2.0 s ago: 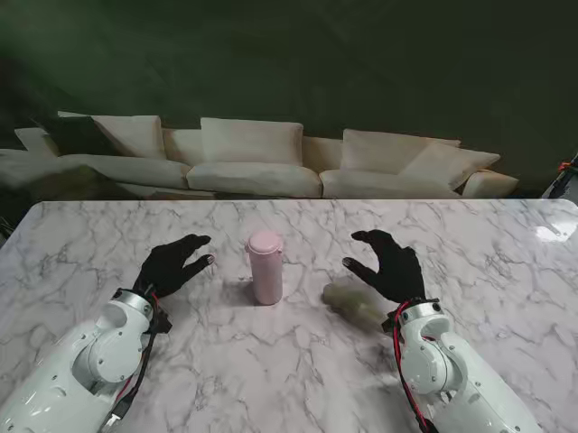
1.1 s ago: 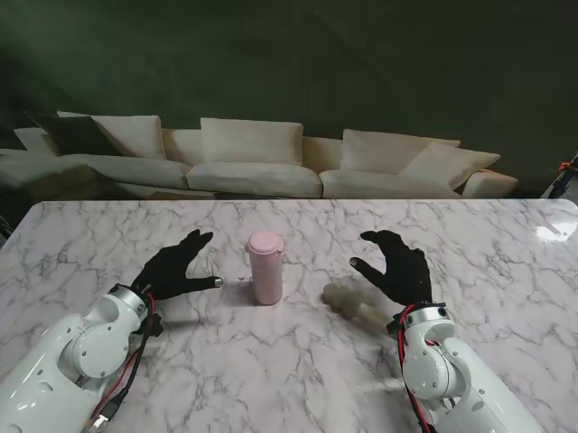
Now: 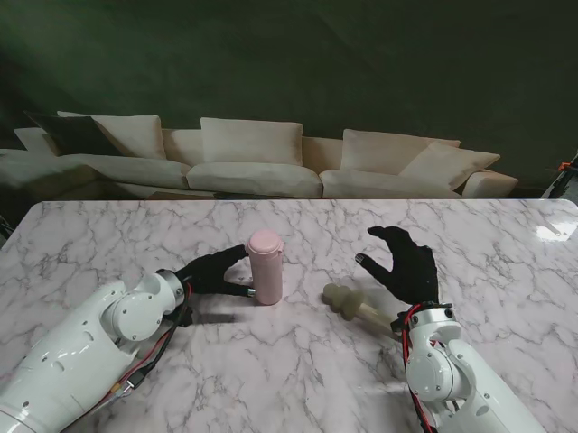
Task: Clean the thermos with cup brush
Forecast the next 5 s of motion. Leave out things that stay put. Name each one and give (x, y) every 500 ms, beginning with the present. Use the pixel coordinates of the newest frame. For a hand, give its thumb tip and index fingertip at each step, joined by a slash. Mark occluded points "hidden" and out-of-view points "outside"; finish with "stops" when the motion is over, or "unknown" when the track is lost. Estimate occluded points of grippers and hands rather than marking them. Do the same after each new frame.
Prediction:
pink thermos body: (266, 275) (266, 275) (266, 275) (271, 272) (279, 262) (267, 254) (259, 274) (260, 275) (266, 276) stops
pink thermos lid: (265, 245) (265, 245) (265, 245) (276, 241) (302, 232) (301, 239) (296, 267) (298, 269) (303, 268) stops
left robot hand: (254, 292)/(252, 248) (261, 293)/(257, 250) (270, 289)/(261, 251) (284, 278)/(270, 246) (297, 270)/(283, 237) (280, 279)/(275, 234) (268, 302)/(274, 255) (270, 301)/(276, 256) (277, 301)/(283, 256) stops
right robot hand: (357, 257)/(368, 230) (354, 258)/(365, 231) (352, 259)/(364, 230) (351, 259)/(364, 227) (350, 258)/(364, 226) (349, 258)/(362, 226) (339, 262)/(351, 226) (317, 271)/(328, 233) (300, 273)/(308, 242) (288, 276)/(290, 250) (290, 283)/(283, 253)

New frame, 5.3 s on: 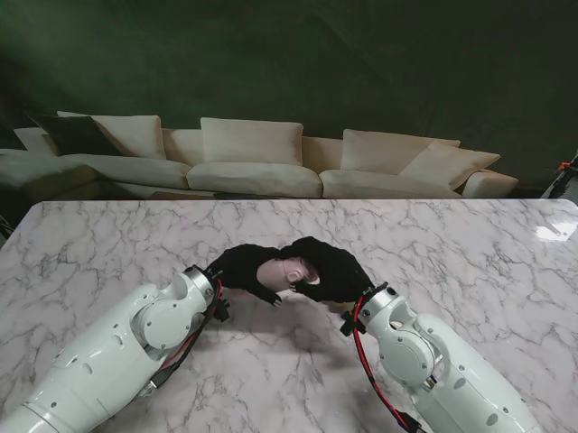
right robot hand: (291, 287)/(279, 254) (279, 292)/(270, 275) (293, 285)/(294, 252) (293, 281)/(295, 244) (282, 284)/(281, 268) (297, 264)/(299, 228) (294, 270)/(296, 237) (283, 285)/(286, 270) (300, 267)/(301, 231) (299, 280)/(304, 235) (299, 290)/(290, 249)

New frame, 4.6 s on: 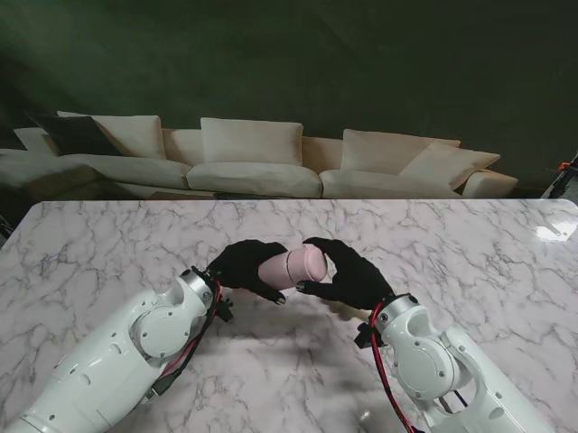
pink thermos lid: (308, 264) (309, 269) (312, 270) (347, 260) (388, 255) (402, 266) (398, 278) stops
right robot hand: (297, 287)/(303, 242) (300, 291)/(286, 252) (308, 291)/(291, 278) (339, 279)/(323, 264) (381, 270)/(366, 257) (400, 281)/(384, 270) (391, 290)/(379, 280) (377, 292)/(371, 265) (366, 298)/(369, 265) (359, 315)/(366, 280) (363, 328)/(373, 296)

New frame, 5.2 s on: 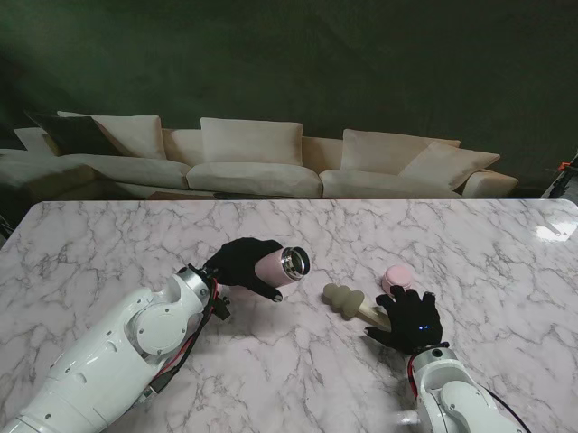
pink thermos body: (268, 272) (268, 272) (269, 273) (270, 273) (271, 274) (275, 276) (277, 277) stops
sponge cup brush with cream and red handle: (377, 318) (377, 318) (378, 317) (379, 317) (381, 316) (387, 305) (385, 288) (369, 277) (351, 274) (337, 274) (325, 275)
left robot hand: (280, 299)/(283, 248) (280, 299)/(283, 248) (281, 301)/(284, 250) (282, 301)/(284, 251) (283, 303)/(286, 253) (284, 307)/(291, 257) (285, 307)/(295, 258) stops
right robot hand: (366, 330)/(377, 300) (369, 329)/(380, 307) (373, 327)/(382, 307) (371, 327)/(381, 307) (375, 328)/(383, 303) (384, 319)/(387, 291) (391, 305)/(387, 273) (379, 293)/(373, 261) (367, 290)/(358, 259) (352, 288)/(341, 259) (342, 287)/(329, 259)

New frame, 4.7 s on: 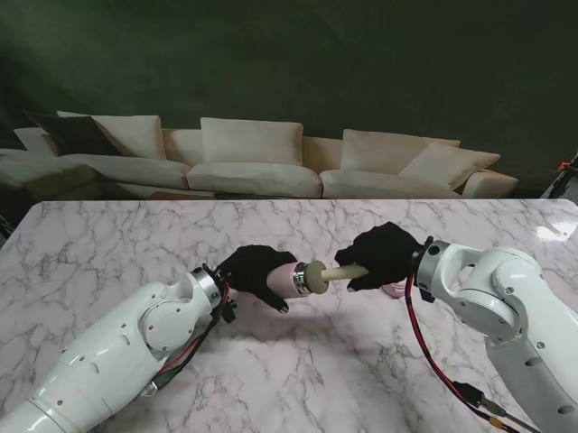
sponge cup brush with cream and red handle: (332, 274) (319, 275) (310, 278) (313, 275) (313, 275) (312, 276) (300, 278) (297, 279) (300, 278) (297, 278) (295, 277)
right robot hand: (349, 288)/(337, 259) (336, 287)/(322, 260) (327, 289)/(313, 262) (327, 288)/(312, 259) (347, 296)/(328, 254) (345, 285)/(330, 257) (334, 284)/(319, 256) (332, 286)/(317, 257) (335, 285)/(320, 256) (331, 286)/(316, 256) (330, 286)/(315, 256)

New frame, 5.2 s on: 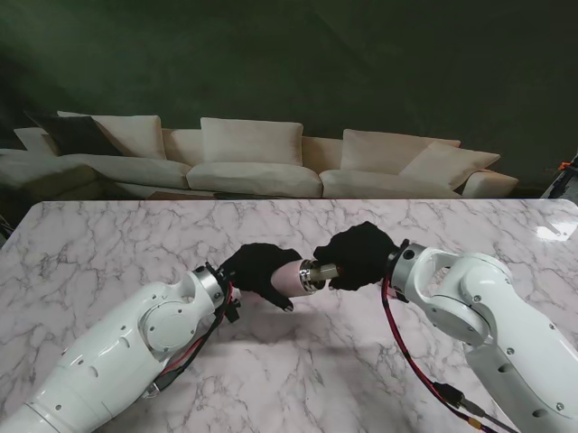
sponge cup brush with cream and red handle: (295, 277) (300, 273) (294, 274) (304, 272) (317, 271) (340, 270) (369, 277) (393, 293) (394, 309) (384, 320) (379, 324)
right robot hand: (331, 286)/(316, 255) (333, 283)/(321, 253) (328, 284)/(316, 253) (336, 281)/(326, 251) (349, 284)/(341, 252) (369, 287)/(366, 255) (393, 296)/(393, 265) (410, 314)/(414, 284) (408, 327)/(410, 300) (404, 336)/(400, 311) (401, 341)/(396, 316)

